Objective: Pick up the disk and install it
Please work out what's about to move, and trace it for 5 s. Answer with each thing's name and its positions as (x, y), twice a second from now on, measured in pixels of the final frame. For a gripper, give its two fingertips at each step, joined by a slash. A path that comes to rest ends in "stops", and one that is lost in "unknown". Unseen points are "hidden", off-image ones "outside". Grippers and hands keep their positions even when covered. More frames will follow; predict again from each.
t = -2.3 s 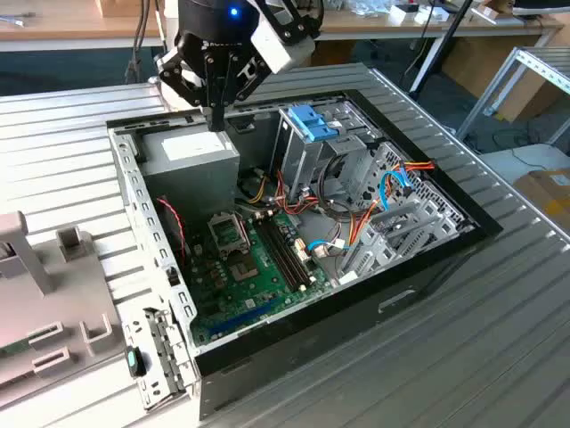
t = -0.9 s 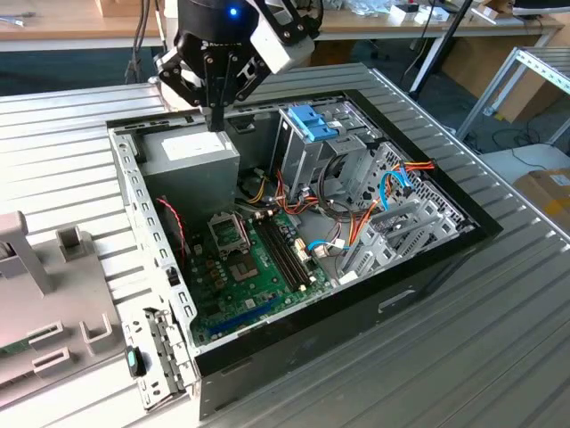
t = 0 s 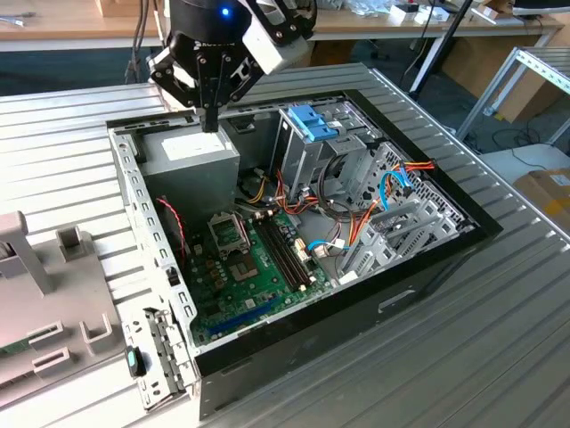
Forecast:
gripper: (210, 130)/(210, 130) (207, 131)/(207, 131) (202, 132)/(202, 132) (197, 133)/(197, 133) (193, 134)/(192, 134) (189, 134)/(188, 134) (185, 135)/(184, 135) (182, 135)/(182, 135) (177, 136)/(177, 136) (172, 137)/(171, 137) (162, 139)/(161, 139)

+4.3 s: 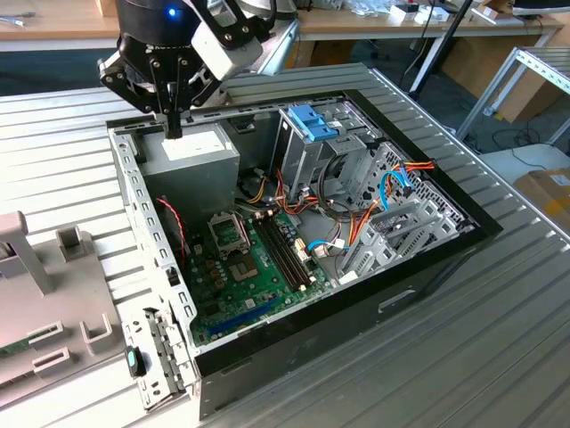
gripper: (175, 137)/(175, 137) (164, 139)/(163, 139) (157, 140)/(157, 140) (151, 141)/(150, 141) (144, 143)/(143, 143) (141, 143)/(141, 143) (131, 145)/(131, 145) (125, 146)/(125, 146) (117, 148)/(117, 148) (113, 148)/(113, 148) (111, 149)/(110, 149)

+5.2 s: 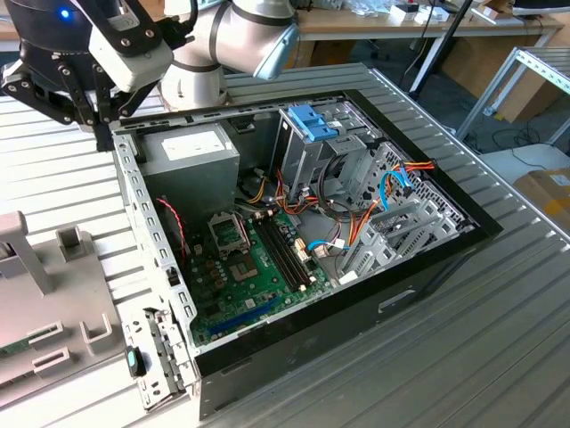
gripper: (109, 149)/(108, 149) (108, 149)/(108, 149) (102, 150)/(101, 151) (96, 151)/(95, 152) (86, 153)/(85, 153) (78, 155)/(77, 155) (67, 157)/(67, 157) (56, 159)/(55, 159) (55, 159)/(54, 159) (43, 161)/(43, 161) (28, 164)/(27, 164)

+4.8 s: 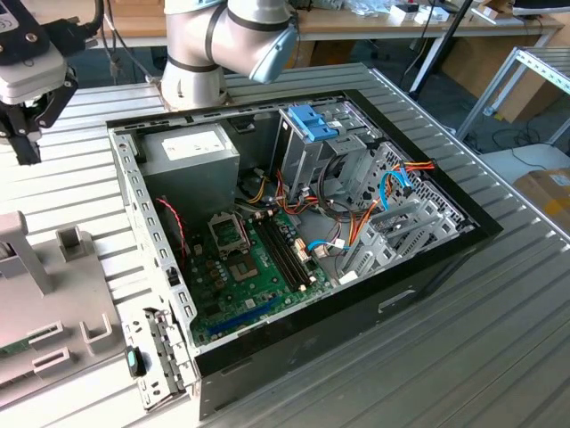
gripper: (33, 163)/(32, 163) (15, 166)/(14, 167) outside outside outside outside outside outside outside outside outside

